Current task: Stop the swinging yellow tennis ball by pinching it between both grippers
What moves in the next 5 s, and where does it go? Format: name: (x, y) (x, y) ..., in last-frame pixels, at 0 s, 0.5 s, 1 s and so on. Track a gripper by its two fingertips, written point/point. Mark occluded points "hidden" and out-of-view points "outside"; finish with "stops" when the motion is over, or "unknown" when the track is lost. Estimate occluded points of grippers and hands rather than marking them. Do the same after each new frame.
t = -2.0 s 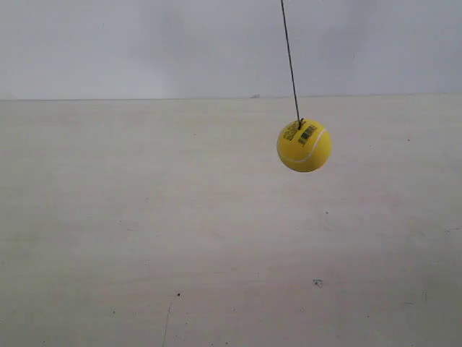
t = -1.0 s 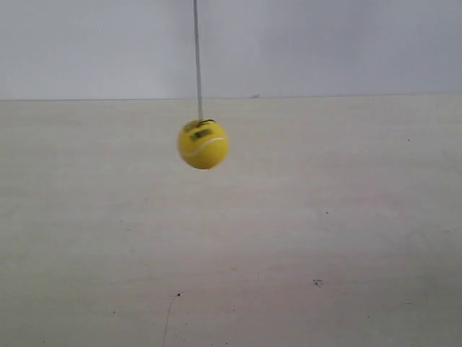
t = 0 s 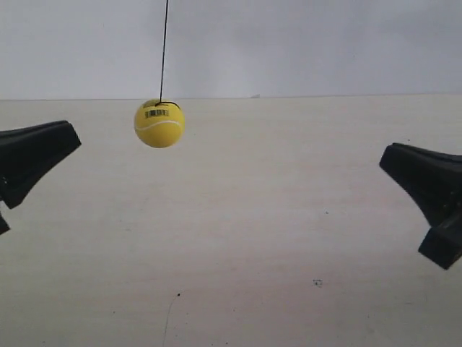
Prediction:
yellow tennis ball: (159, 123) (276, 149) (183, 116) (186, 105) (215, 119) (223, 125) (225, 127) (224, 137) (221, 158) (225, 167) (229, 166)
robot's left gripper: (69, 130)/(71, 131) (146, 146)/(148, 148) (168, 128)/(170, 130) (173, 129)/(175, 131) (176, 131)/(178, 133) (178, 134)/(180, 136) (184, 139)/(186, 141) (184, 140)/(186, 142) (194, 145)/(195, 148) (202, 153)/(203, 156) (203, 159)/(205, 161)
robot's right gripper: (384, 156)/(384, 156) (323, 171)/(323, 171) (282, 139)/(282, 139) (273, 136)/(273, 136) (269, 130)/(269, 130) (257, 135)/(257, 135) (248, 140)/(248, 140) (248, 140)/(248, 140) (247, 141)/(247, 141) (244, 151)/(244, 151) (247, 157)/(247, 157)

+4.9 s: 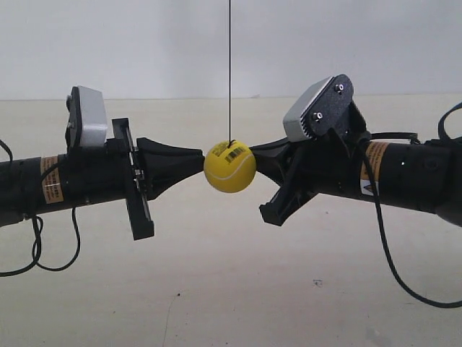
yellow tennis ball: (230, 166) (229, 167) (220, 176) (232, 151) (244, 148) (227, 158) (232, 157) (234, 153) (225, 158) (225, 161) (225, 163)
robot's left gripper: (203, 158)/(205, 161) (204, 159)/(205, 162) (204, 160)/(205, 162) (192, 163)/(193, 166) (200, 158)/(201, 160) (200, 158)/(201, 160) (205, 161)/(206, 163) (205, 161)/(206, 163) (204, 157)/(205, 159) (203, 154)/(204, 157) (200, 160)/(202, 163)
robot's right gripper: (247, 157)/(247, 157) (246, 156)/(246, 156) (241, 154)/(241, 154) (243, 158)/(243, 158) (248, 161)/(248, 161) (248, 162)/(248, 162) (244, 159)/(244, 159) (243, 172)/(243, 172) stops

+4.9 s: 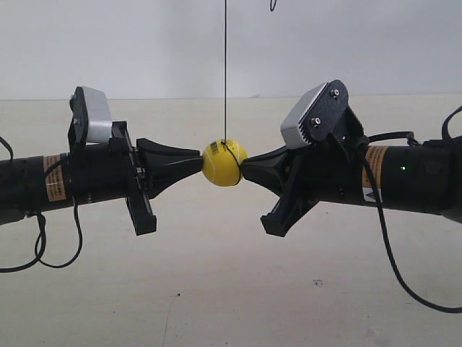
yellow tennis ball: (225, 163) (226, 165) (226, 168) (226, 168) (226, 168) (226, 174) (245, 181) (243, 182) (245, 189) (249, 194) (242, 198)
robot's left gripper: (201, 159)/(202, 162) (203, 164)/(204, 167) (203, 164)/(204, 166) (203, 163)/(204, 166) (203, 163)/(204, 166) (204, 162)/(205, 164) (203, 161)/(205, 163) (176, 115)/(178, 117) (98, 66)/(100, 67) outside/(2, 99) outside
robot's right gripper: (244, 169)/(244, 169) (244, 169)/(244, 169) (244, 169)/(244, 169) (244, 169)/(244, 169) (244, 169)/(244, 169) (244, 169)/(244, 169) (275, 127)/(275, 127) (294, 104)/(294, 104) (361, 72)/(361, 72) outside outside

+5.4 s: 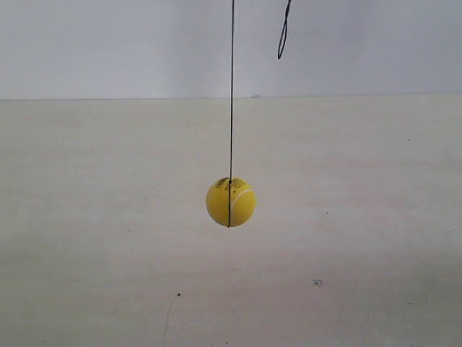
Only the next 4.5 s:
yellow tennis ball: (230, 202) (252, 205) (242, 201) (244, 213) (238, 209) (241, 214) (247, 214) (232, 217) (227, 218) (224, 219)

